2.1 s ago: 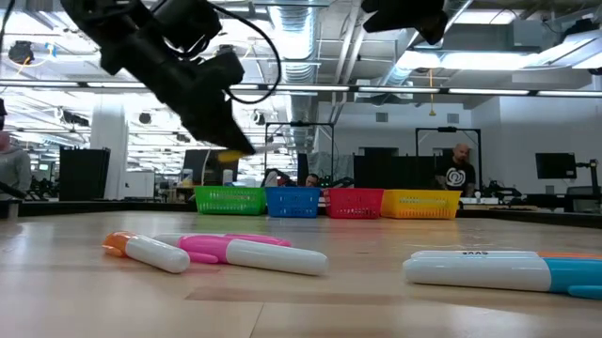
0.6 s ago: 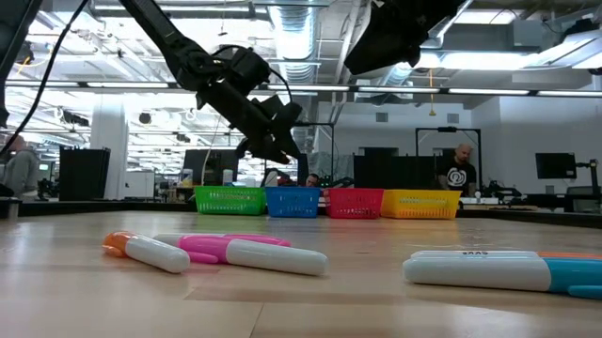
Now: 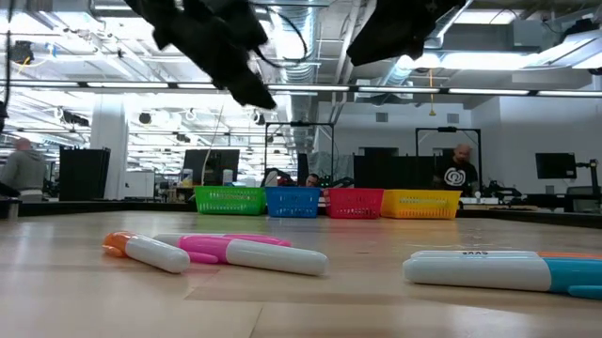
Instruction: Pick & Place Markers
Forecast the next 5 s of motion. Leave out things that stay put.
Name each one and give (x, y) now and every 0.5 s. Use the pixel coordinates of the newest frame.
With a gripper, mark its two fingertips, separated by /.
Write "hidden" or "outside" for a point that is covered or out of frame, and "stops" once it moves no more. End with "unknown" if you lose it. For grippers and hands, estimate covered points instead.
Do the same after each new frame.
orange-capped marker: (146, 252) (146, 252) (146, 252) (146, 252) (146, 252) (146, 252) (143, 248) (125, 248) (191, 122) (252, 70) (272, 95)
robot's left gripper: (274, 109)/(268, 100) (188, 122)/(161, 115) (177, 112)/(148, 106) (149, 123)/(106, 114) (157, 166)/(111, 160) (140, 207)/(85, 204) (137, 259)/(86, 264) (111, 262)/(98, 261) (198, 109)/(193, 102) (259, 58)/(260, 51) (279, 111)/(283, 107)
robot's right gripper: (348, 56)/(351, 63) (352, 42)/(355, 52) (372, 5)/(368, 23) outside outside outside outside outside outside outside (360, 40)/(363, 55)

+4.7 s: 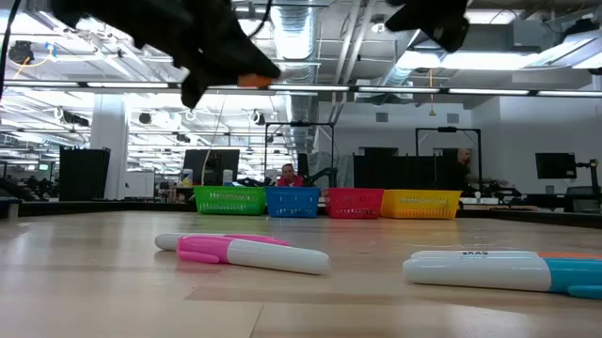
orange-capped marker: (269, 78) (273, 106) (278, 135) (284, 162) hidden hidden hidden hidden hidden hidden hidden
robot's left gripper: (274, 78)/(276, 73) (274, 125)/(277, 123) (284, 133)/(286, 130) (289, 164)/(292, 160) (290, 162)/(296, 156) (304, 116)/(307, 110) (269, 101)/(263, 94) (250, 122)/(240, 113) (208, 180)/(186, 172) (193, 219)/(168, 218) (189, 223)/(163, 223)
robot's right gripper: (390, 2)/(388, 24) (352, 58)/(356, 69) (346, 79)/(352, 88) (346, 83)/(352, 91) (346, 83)/(352, 91) (347, 81)/(352, 88) (358, 53)/(358, 62) (398, 2)/(390, 19) outside/(412, 1) stops

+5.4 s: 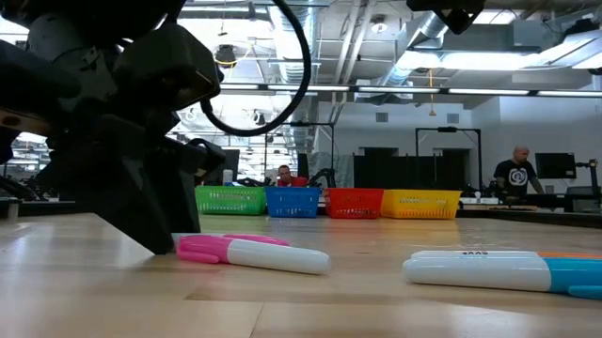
pink-capped marker: (223, 243) (220, 243) (226, 222) (290, 120) (282, 112) (286, 131) (293, 149) hidden hidden hidden hidden
pink-capped marker: (253, 254) (239, 256) (214, 260) stops
robot's left gripper: (183, 251)/(154, 253) (172, 263)/(159, 265) (185, 236)/(178, 236) (277, 128)/(278, 126) (284, 108)/(287, 106) (279, 137)/(282, 135) (286, 155)/(290, 152) (286, 156)/(293, 151) (300, 141)/(305, 134) (303, 90)/(302, 81) (277, 53)/(272, 36)
robot's right gripper: outside/(411, 2) outside/(411, 2) outside/(411, 2) outside/(410, 3) (367, 37)/(368, 51) (346, 75)/(352, 83) (346, 86)/(352, 93) (346, 86)/(352, 93) (347, 81)/(352, 88) (359, 48)/(358, 61) outside/(402, 5)

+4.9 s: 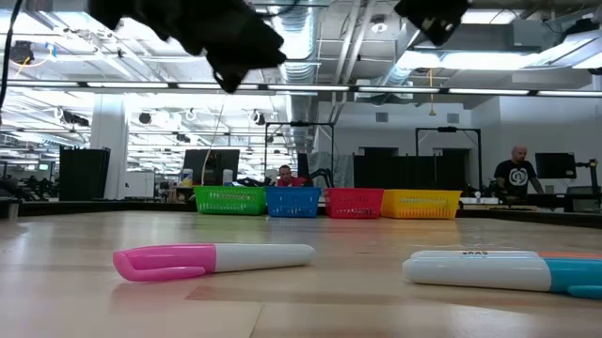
pink-capped marker: (214, 260) (214, 260) (214, 260) (214, 260) (214, 260) (214, 260) (216, 257) (230, 207) (257, 97) (267, 117) (278, 137)
robot's left gripper: (284, 62)/(279, 46) (241, 48)/(234, 24) (216, 117)/(206, 96) (227, 115)/(222, 95) (219, 108)/(205, 70) (265, 189)/(261, 164) (234, 288)/(232, 294) (240, 246)/(240, 247) (270, 99)/(273, 96) (288, 118)/(291, 115) (298, 150)/(302, 146)
robot's right gripper: outside/(395, 13) outside outside outside (423, 50)/(409, 79) (441, 47)/(423, 78) (447, 46)/(428, 78) (421, 39)/(408, 72) outside (339, 45)/(341, 54) (338, 87)/(342, 91)

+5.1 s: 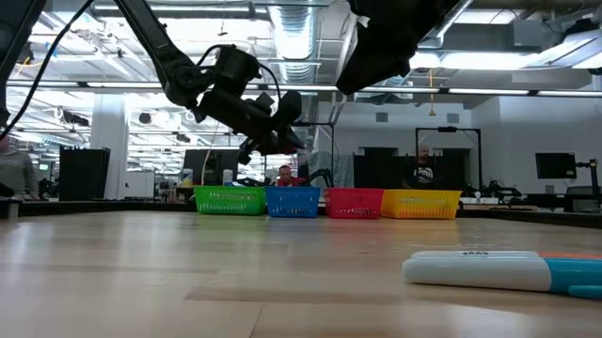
blue-capped marker: (515, 275) (515, 275) (515, 275) (514, 273) (510, 269) (505, 260) (501, 248) (492, 235) (456, 230) (409, 258) (411, 258)
orange-capped marker: (514, 264) (514, 264) (514, 264) (513, 263) (511, 262) (507, 255) (504, 243) (497, 235) (491, 242) (528, 236) (527, 236)
robot's left gripper: (298, 150)/(303, 146) (306, 124)/(312, 114) (263, 62)/(263, 43) (234, 60)/(231, 30) (233, 85)/(231, 54) stops
robot's right gripper: (338, 88)/(342, 92) (351, 90)/(352, 97) (399, 45)/(393, 60) (440, 109)/(429, 123) (531, 280)/(494, 270) (515, 291)/(488, 280) (512, 272)/(486, 263) (505, 242)/(474, 236) (464, 227)/(447, 222) (450, 238)/(435, 234) (463, 233)/(440, 228)

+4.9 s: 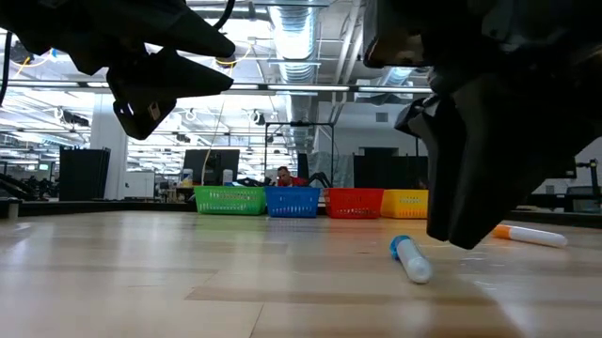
blue-capped marker: (411, 258) (411, 258) (406, 256) (380, 247) (354, 238) (333, 209) (286, 135) (287, 122) (295, 141) hidden hidden
robot's left gripper: (231, 82)/(229, 50) (213, 94)/(206, 60) (193, 99)/(181, 64) (193, 100)/(181, 66) (194, 101)/(183, 67) (199, 101)/(189, 69) (218, 106)/(213, 80) (226, 114)/(222, 86) (208, 68)/(200, 43) (205, 50)/(204, 36) (214, 106)/(215, 94)
robot's right gripper: (459, 243)/(440, 238) (442, 223)/(410, 214) (407, 220)/(378, 212) (413, 246)/(384, 236) (413, 255)/(395, 249) (397, 234)/(394, 233) (336, 151)/(335, 151) (316, 118)/(314, 119) (333, 154)/(332, 154) (297, 125)/(298, 125) (300, 170)/(303, 170)

